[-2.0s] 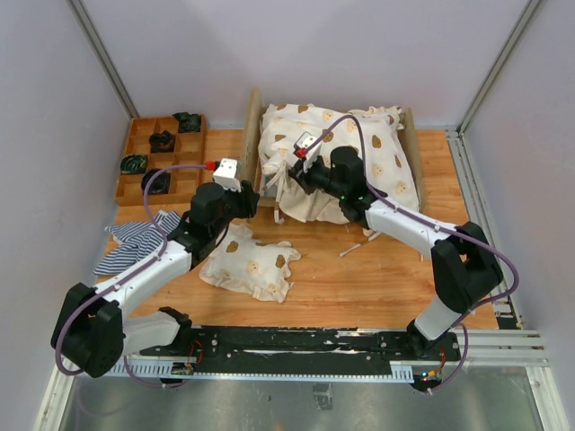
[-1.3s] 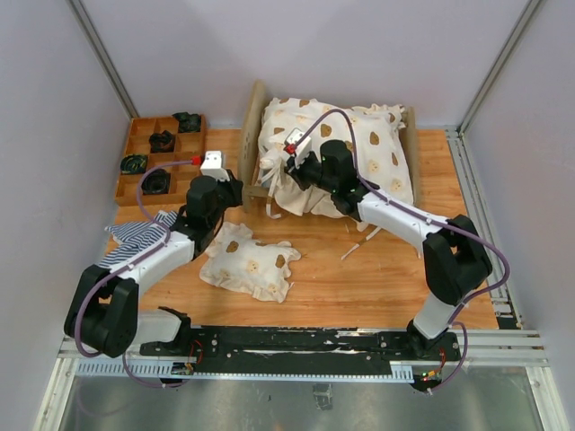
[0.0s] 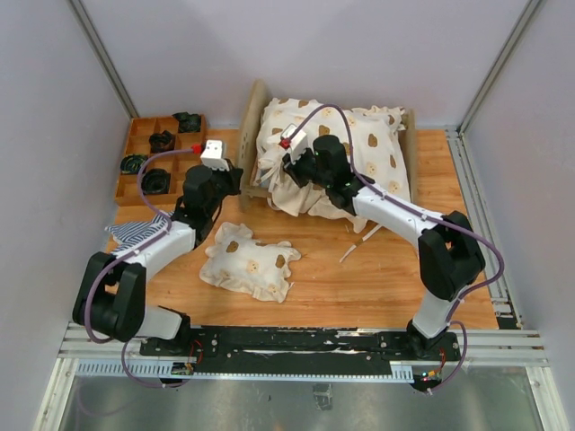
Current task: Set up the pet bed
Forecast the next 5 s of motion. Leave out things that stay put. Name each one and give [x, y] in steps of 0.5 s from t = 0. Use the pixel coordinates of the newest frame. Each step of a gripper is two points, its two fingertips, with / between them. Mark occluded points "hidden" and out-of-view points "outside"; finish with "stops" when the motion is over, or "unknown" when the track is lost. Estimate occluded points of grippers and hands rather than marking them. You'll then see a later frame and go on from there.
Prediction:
large bear-print cushion with ties: [334, 159] [327, 166] [334, 162] [337, 159] [337, 159] [338, 158] [338, 158] [338, 157] [340, 153] [343, 148] [345, 147]
wooden pet bed frame: [327, 153] [325, 160] [330, 156] [333, 154] [334, 154] [334, 154] [334, 154] [334, 154] [337, 149] [339, 145] [341, 144]
robot's left gripper: [240, 169]/[241, 169] [237, 175]/[239, 175] [241, 162]/[244, 161] [242, 162]/[245, 161] [243, 161]/[246, 160] [243, 160]/[246, 159] [242, 159]/[246, 158] [242, 165]/[246, 164] [248, 159]/[251, 158] [253, 158]/[256, 156] [257, 159]/[261, 157]
robot's right gripper: [284, 168]/[285, 166] [303, 181]/[317, 172] [266, 228]/[277, 215] [245, 226]/[254, 215] [255, 206]/[265, 198] [251, 203]/[263, 195] [254, 192]/[255, 192] [256, 212]/[257, 211] [266, 232]/[266, 231] [268, 235]/[268, 234] [258, 239]/[258, 239]

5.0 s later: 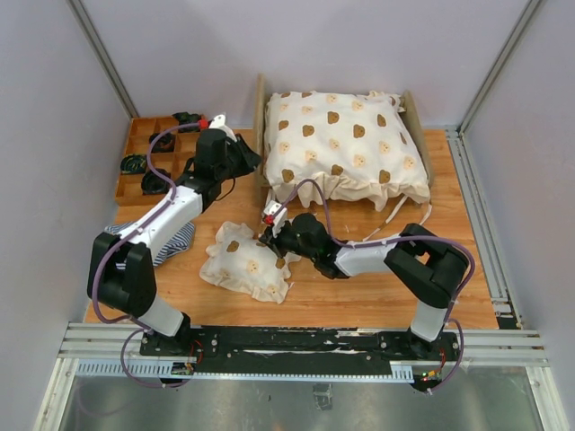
robot's left gripper: [258, 159]/[261, 157] [245, 169]/[258, 164] [251, 223]/[263, 219] [267, 226]/[267, 226] [261, 231]/[261, 231] [260, 231]/[260, 231] [260, 231]/[260, 231] [259, 230]/[259, 230] [264, 229]/[264, 229] [267, 231]/[267, 231] [267, 223]/[267, 223]
robot's right gripper: [258, 240]/[259, 239] [260, 229]/[260, 229] [254, 233]/[254, 232] [257, 239]/[258, 235] [279, 225]/[285, 216] [274, 227]/[278, 218] [270, 222]/[270, 221] [248, 191]/[249, 190] [241, 185]/[242, 185] [239, 176]/[239, 176] [252, 200]/[252, 200]

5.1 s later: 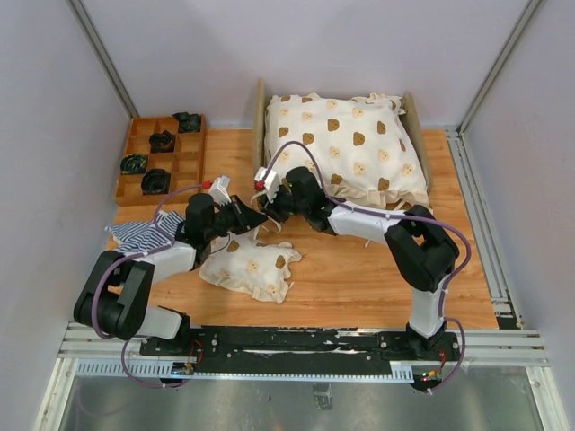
robot's left gripper: [267, 217]/[267, 217] [265, 214]/[265, 214] [263, 213]/[263, 213] [263, 214]/[263, 214] [262, 221]/[263, 221] [260, 226]/[264, 224] [254, 214]/[261, 212] [260, 205]/[266, 205] [265, 199]/[271, 200] stops
robot's right gripper: [260, 212]/[263, 207] [278, 231]/[275, 221] [284, 231]/[278, 224] [284, 231]/[283, 230] [279, 225]/[278, 224] [279, 219]/[279, 218] [281, 223]/[281, 223] [281, 227]/[281, 227] [281, 228]/[281, 228] [281, 228]/[281, 227] [285, 226]/[285, 225]

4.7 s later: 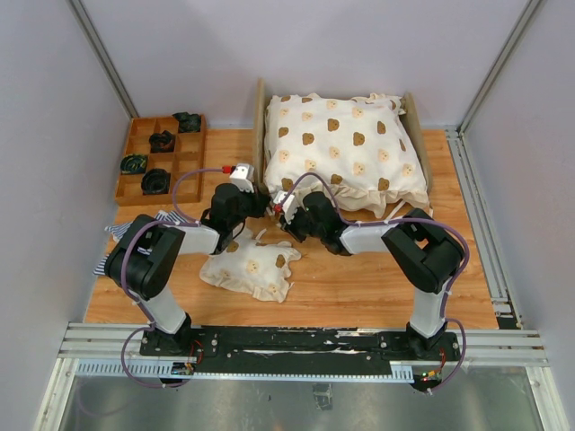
robot's left gripper: [270, 197]/[270, 197] [267, 202]/[267, 202] [267, 203]/[267, 203] [267, 207]/[267, 207] [248, 196]/[256, 193] [254, 199]/[262, 193] [258, 200]/[264, 194] [263, 202]/[266, 197] [264, 197]/[264, 197] [256, 203]/[256, 203] [259, 195]/[263, 189]
robot's right gripper: [281, 228]/[282, 227] [289, 221]/[290, 221] [281, 207]/[281, 206] [274, 198]/[274, 198] [274, 199]/[274, 199] [277, 196]/[277, 196] [278, 198]/[278, 197] [277, 198]/[277, 197] [278, 202]/[278, 202] stops

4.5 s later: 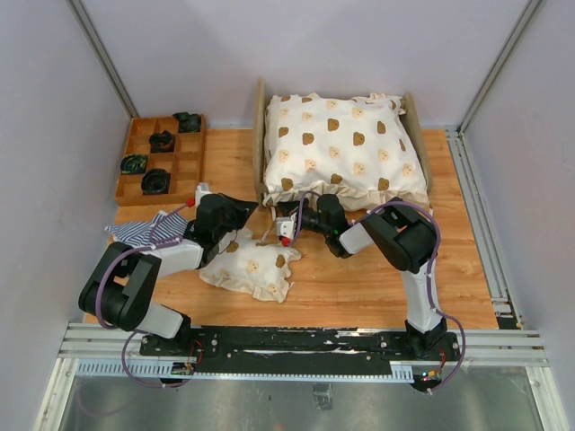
robot's left gripper: [255, 203]/[256, 203] [260, 195]/[263, 190] [263, 201]/[266, 194] [267, 201]/[271, 194] [271, 203]/[274, 199] [262, 199]/[265, 194] [264, 201]/[267, 195] [268, 199]/[270, 193] [271, 193]/[271, 193] [265, 191]/[265, 191] [264, 194]/[264, 194]
robot's right gripper: [277, 205]/[277, 204] [276, 205]/[276, 204] [276, 205]/[276, 204] [279, 203]/[279, 203] [286, 200]/[286, 200] [285, 196]/[285, 196] [285, 196]/[285, 196] [285, 196]/[285, 196] [285, 197]/[285, 196] [288, 213]/[288, 204] [280, 223]/[277, 215]

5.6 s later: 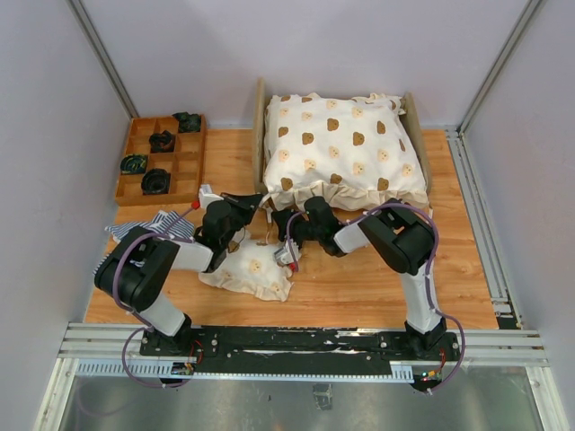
small bear-print pillow: [249, 265] [247, 266] [242, 268] [237, 270] stops
robot's left gripper: [260, 194]/[260, 194] [260, 197]/[260, 197] [261, 196]/[261, 196] [261, 193]/[261, 193] [254, 190]/[254, 190] [233, 165]/[233, 165] [223, 144]/[223, 144] [208, 146]/[208, 146] [210, 187]/[220, 179] [240, 191]/[252, 188] [272, 198]/[286, 198]
robot's right gripper: [275, 221]/[271, 216] [273, 220]/[268, 216] [261, 225]/[257, 223] [264, 230]/[258, 226] [265, 231]/[264, 231] [270, 228]/[270, 228] [283, 213]/[283, 212] [286, 213]/[286, 213] [289, 226]/[290, 218] [296, 207]/[302, 201] [349, 187]/[362, 184]

